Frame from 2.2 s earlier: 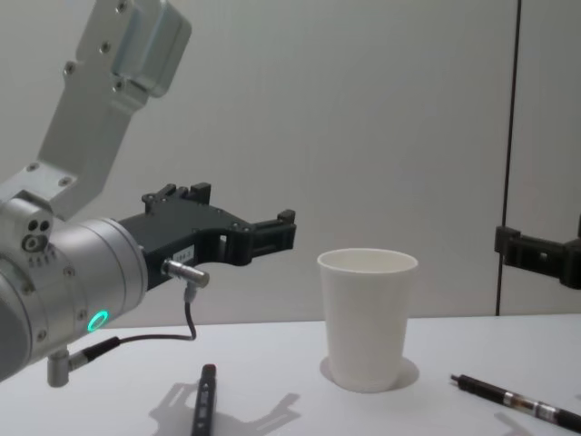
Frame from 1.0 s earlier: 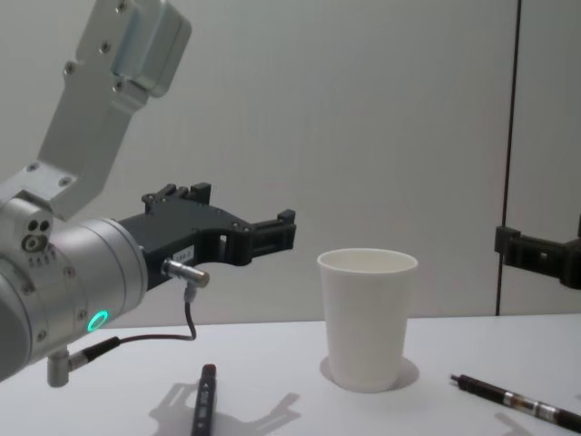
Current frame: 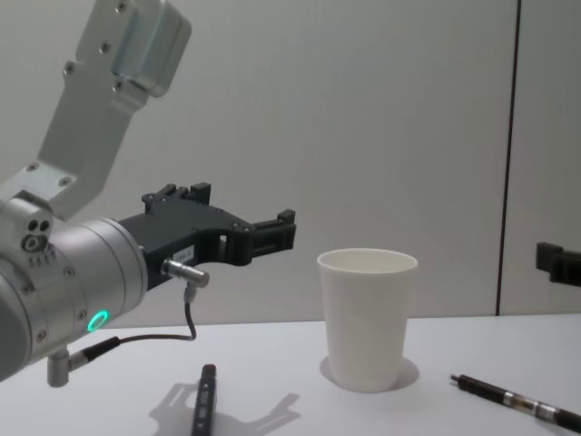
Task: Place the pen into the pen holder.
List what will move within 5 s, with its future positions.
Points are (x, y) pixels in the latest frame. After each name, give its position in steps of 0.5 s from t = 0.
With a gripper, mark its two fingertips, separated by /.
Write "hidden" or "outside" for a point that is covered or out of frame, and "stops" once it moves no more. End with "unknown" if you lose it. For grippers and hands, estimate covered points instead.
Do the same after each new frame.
right gripper: (540, 255)/(579, 242) (547, 285)/(579, 270) (550, 316)/(579, 299) (541, 352)/(579, 330) (531, 386)/(579, 357) (513, 404)/(573, 369) (495, 409)/(560, 373) (492, 408)/(546, 377) (492, 406)/(538, 379) (497, 404)/(533, 382) (503, 401)/(524, 387)

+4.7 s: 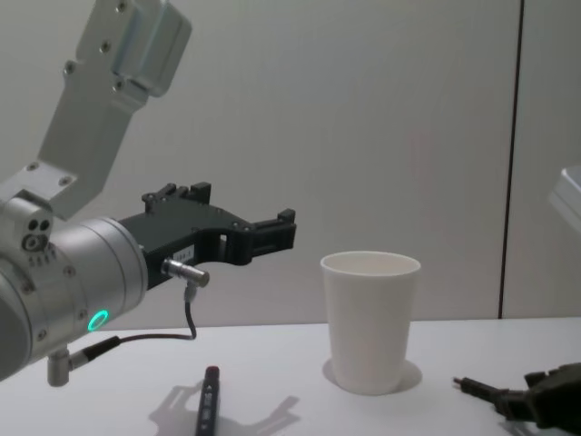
black retractable pen: (521, 403) (527, 405) (530, 381) (536, 342) (542, 265) (534, 173) (464, 111) (418, 124) (376, 140) (349, 171) (336, 192)
right gripper: (498, 403)/(530, 383) (507, 399)/(519, 389) (509, 373)/(522, 364) (513, 330)/(527, 321) (520, 250)/(536, 241) (511, 159)/(528, 149) (442, 88)/(461, 79) (396, 101)/(415, 92) (354, 117)/(372, 109) (329, 147)/(346, 139) (316, 170)/(334, 162)

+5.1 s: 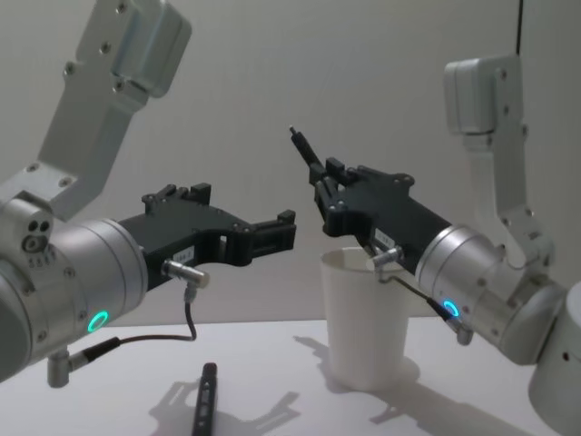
black retractable pen: (334, 196) (351, 269) (352, 298) stops
white paper cup: (367, 318) (355, 315) stops
left gripper: (203, 191)/(289, 219) (203, 191)/(289, 219) (203, 191)/(289, 219) (203, 191)/(289, 219) (203, 191)/(289, 219) (203, 191)/(289, 219) (203, 191)/(289, 219) (203, 191)/(289, 219) (204, 192)/(289, 220) (205, 199)/(291, 226) (205, 225)/(292, 249)
right gripper: (314, 174)/(331, 166) (297, 183)/(339, 169) (288, 187)/(357, 163) (329, 168)/(399, 150) (361, 175)/(433, 158) (407, 192)/(482, 178) (455, 215)/(534, 202) (492, 234)/(574, 221) (499, 239)/(579, 225) stops

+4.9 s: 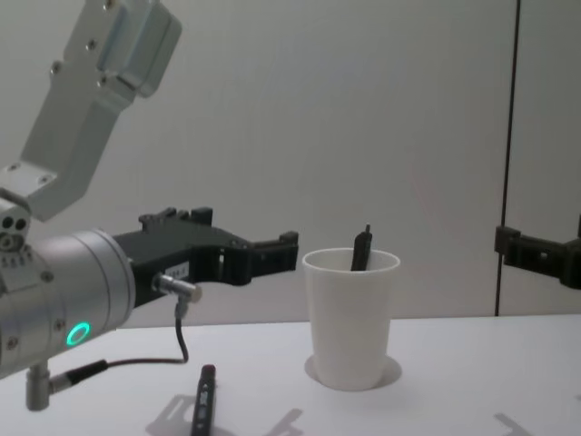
left gripper: (205, 216)/(291, 241) (202, 260)/(291, 282) (192, 307)/(284, 323) (174, 348)/(270, 357) (160, 375)/(257, 379) (158, 390)/(256, 393) (162, 400)/(260, 403) (166, 410)/(264, 413) (166, 419)/(264, 422) (163, 424)/(261, 428) (166, 425)/(258, 429)

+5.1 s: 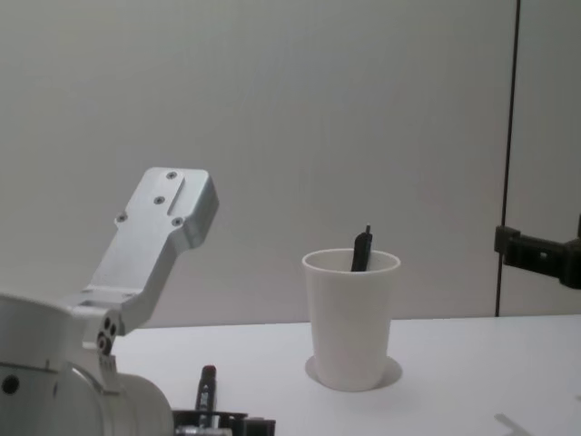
black marker with red ends: (203, 415) (203, 415) (212, 419) (202, 402) (183, 366) (163, 278) (167, 188) (214, 129) (298, 104) (365, 107) (401, 119)
left gripper: (166, 425)/(257, 429) (188, 425)/(238, 428) (203, 424)/(222, 426) (195, 406)/(216, 408) (178, 369)/(199, 372) (153, 279)/(175, 282) (149, 192)/(173, 196) (191, 135)/(215, 141) (272, 112)/(296, 120) (337, 116)/(361, 124) (372, 128)/(395, 135)

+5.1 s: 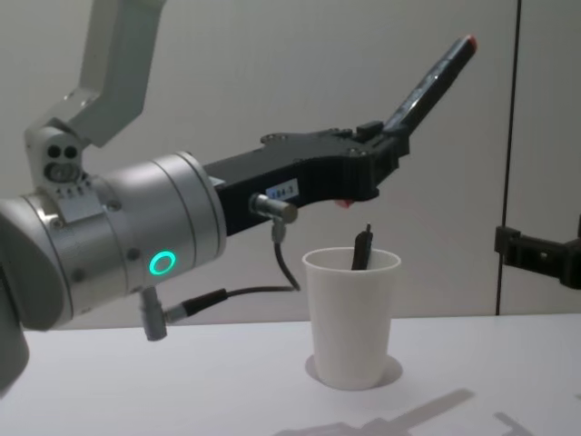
black marker with red ends: (408, 122) (417, 124) stops
left gripper: (379, 130)/(402, 137) (388, 132)/(411, 139) stops
right gripper: (499, 239)/(579, 225) (499, 239)/(579, 225) (505, 212)/(579, 213) (525, 165)/(579, 195) (534, 113)/(579, 169) (523, 66)/(562, 139) (487, 62)/(529, 136) (440, 78)/(487, 149) (407, 86)/(453, 157) (388, 83)/(433, 155) (372, 75)/(416, 147)

